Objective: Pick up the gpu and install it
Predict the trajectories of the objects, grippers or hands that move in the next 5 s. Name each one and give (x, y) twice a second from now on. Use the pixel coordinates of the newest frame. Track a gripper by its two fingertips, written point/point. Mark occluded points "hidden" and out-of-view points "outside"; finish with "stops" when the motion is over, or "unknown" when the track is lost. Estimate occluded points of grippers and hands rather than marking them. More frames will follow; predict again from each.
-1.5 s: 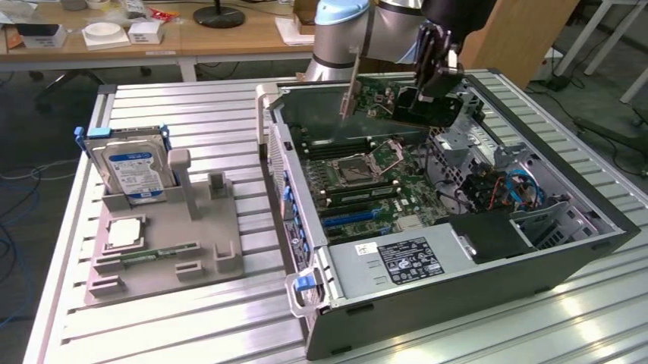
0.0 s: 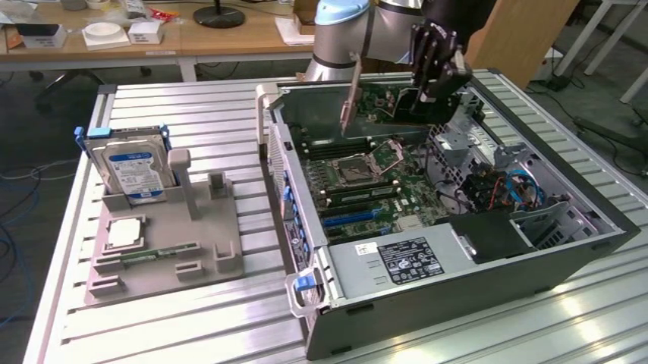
graphics card: (403, 103) (402, 104) (402, 104) (401, 104) (401, 104) (401, 104) (401, 105) (399, 108) (397, 111) (396, 114) (394, 117)
gripper: (412, 106)/(416, 114) (412, 107)/(417, 114) (412, 107)/(417, 114) (411, 107)/(417, 114) (411, 107)/(417, 114) (411, 107)/(417, 114) (411, 107)/(417, 114) (410, 110)/(416, 117) (410, 111)/(416, 118) (410, 113)/(415, 120) (404, 118)/(409, 125)

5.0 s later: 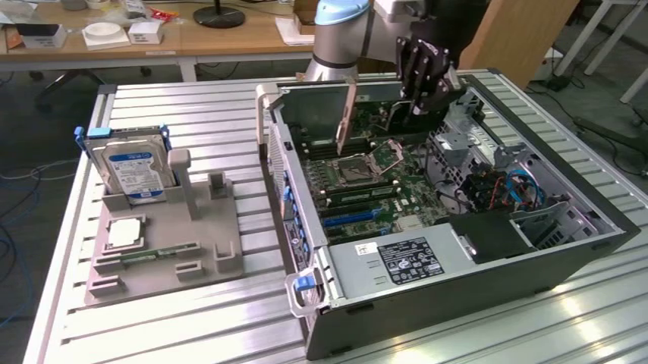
graphics card: (394, 117) (394, 120) (393, 123) (393, 127) (393, 129) (392, 133) (390, 137) (388, 141) (384, 145) (380, 149) (376, 154)
gripper: (404, 118)/(409, 125) (402, 121)/(407, 129) (402, 124)/(407, 131) (403, 125)/(408, 133) (403, 129)/(407, 136) (404, 133)/(408, 141) (404, 137)/(409, 144) (402, 140)/(407, 148) (393, 143)/(398, 151) (390, 147)/(394, 155) (387, 152)/(391, 160)

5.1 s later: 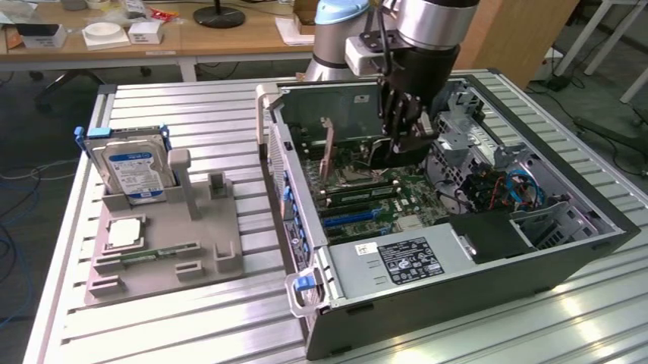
graphics card: (376, 155) (373, 158) (371, 162) (370, 166) (367, 170) (365, 175) (363, 179) (360, 183) (359, 187) (358, 191) (355, 194)
gripper: (386, 153)/(391, 161) (384, 157)/(389, 165) (381, 160)/(385, 168) (381, 164)/(385, 172) (379, 168)/(383, 176) (375, 173)/(379, 181) (374, 177)/(378, 185) (372, 181)/(376, 190) (368, 185)/(372, 193) (367, 189)/(371, 197) (365, 193)/(369, 201)

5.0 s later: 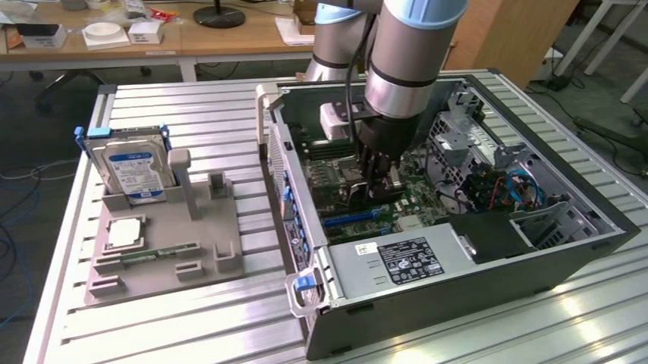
graphics card: (355, 194) (354, 196) (353, 198) (353, 199) (352, 200) (352, 202) stops
gripper: (365, 193)/(369, 201) (363, 196)/(366, 204) (362, 197)/(366, 205) (361, 198)/(364, 206) (360, 199)/(363, 207) (359, 201)/(363, 209) stops

